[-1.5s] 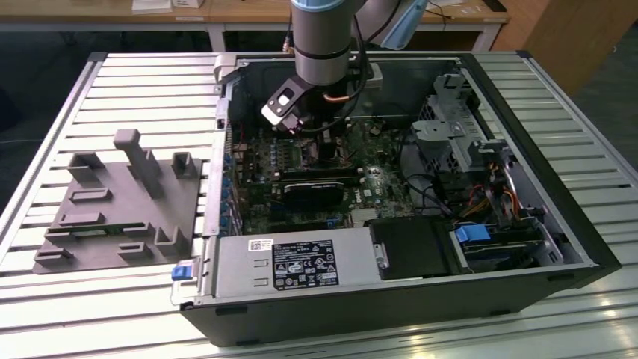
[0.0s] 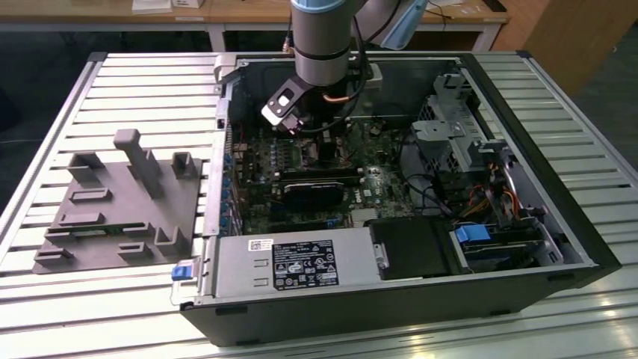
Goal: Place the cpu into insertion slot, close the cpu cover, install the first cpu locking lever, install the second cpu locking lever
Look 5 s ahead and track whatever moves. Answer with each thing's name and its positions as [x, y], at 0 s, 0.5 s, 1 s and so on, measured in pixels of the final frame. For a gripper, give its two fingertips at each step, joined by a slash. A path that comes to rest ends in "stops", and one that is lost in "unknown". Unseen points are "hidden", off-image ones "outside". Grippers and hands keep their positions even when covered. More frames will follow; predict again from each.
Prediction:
gripper: [324, 168]/[321, 147] [324, 167]/[321, 147] [324, 165]/[321, 145] [325, 162]/[321, 141] [325, 157]/[322, 136] [326, 153]/[322, 132] [326, 152]/[322, 132] [326, 151]/[322, 133] [325, 148]/[323, 137] [324, 143]/[324, 142] [324, 143]/[324, 143]

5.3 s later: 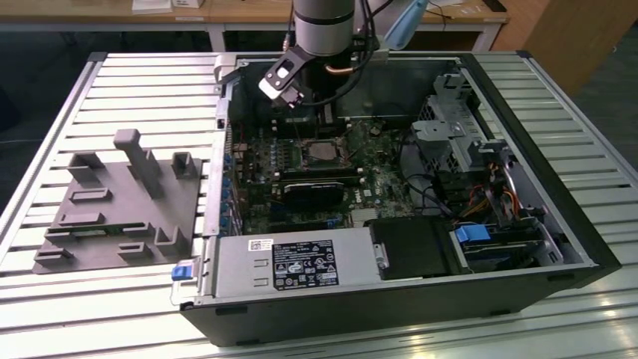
gripper: [324, 143]/[324, 142] [324, 140]/[324, 140] [325, 136]/[325, 136] [326, 135]/[326, 135] [329, 135]/[329, 135] stops

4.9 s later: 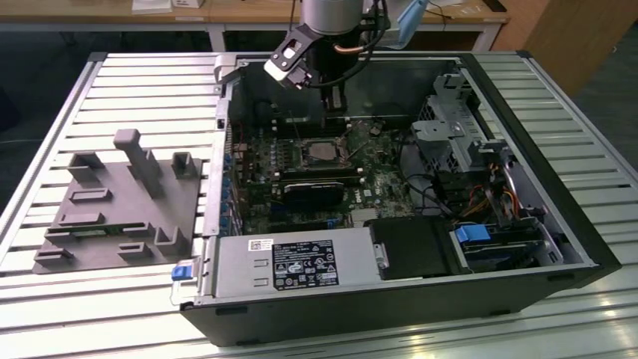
gripper: [331, 131]/[331, 131] [331, 128]/[331, 128] [332, 128]/[332, 128] [334, 128]/[334, 127] [337, 127]/[337, 127] [341, 127]/[341, 127] [346, 127]/[346, 127] [350, 127]/[350, 127] [355, 127]/[355, 126] [364, 126]/[364, 126] [369, 126]/[369, 126]

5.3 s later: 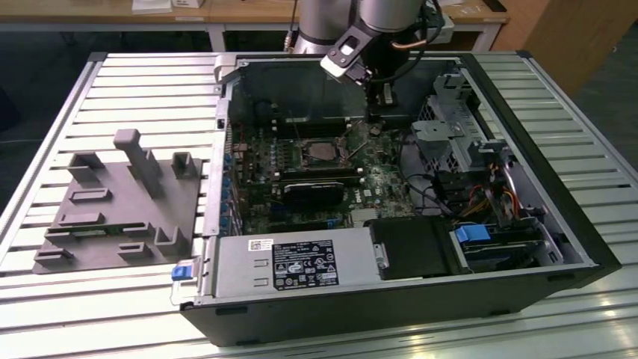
metal CPU socket cover: [353, 143] [353, 143] [353, 143] [353, 143] [353, 143] [353, 143] [352, 142] [349, 140] [346, 139] [343, 139] [340, 139]
gripper: [370, 127]/[370, 127] [373, 129]/[373, 129] [376, 131]/[376, 131] [376, 134]/[376, 134] [375, 136]/[375, 136] [375, 137]/[375, 137] [373, 137]/[373, 137] [369, 137]/[369, 137] [364, 137]/[364, 137] [360, 137]/[360, 137] [356, 137]/[356, 137]

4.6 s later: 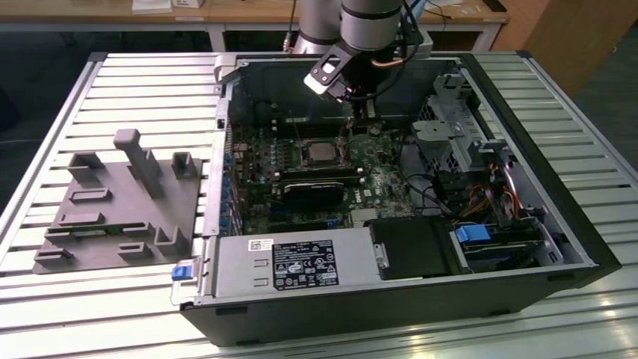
metal CPU socket cover: [342, 139] [339, 139] [335, 140] [326, 148] stops
gripper: [359, 137]/[359, 137] [355, 138]/[355, 137] [352, 138]/[352, 138] [350, 138]/[350, 138] [348, 138]/[348, 138] [342, 139]/[342, 138] [340, 139]/[340, 139] [336, 140]/[336, 140] [333, 140]/[333, 140] [330, 141]/[330, 141] [327, 143]/[327, 143]

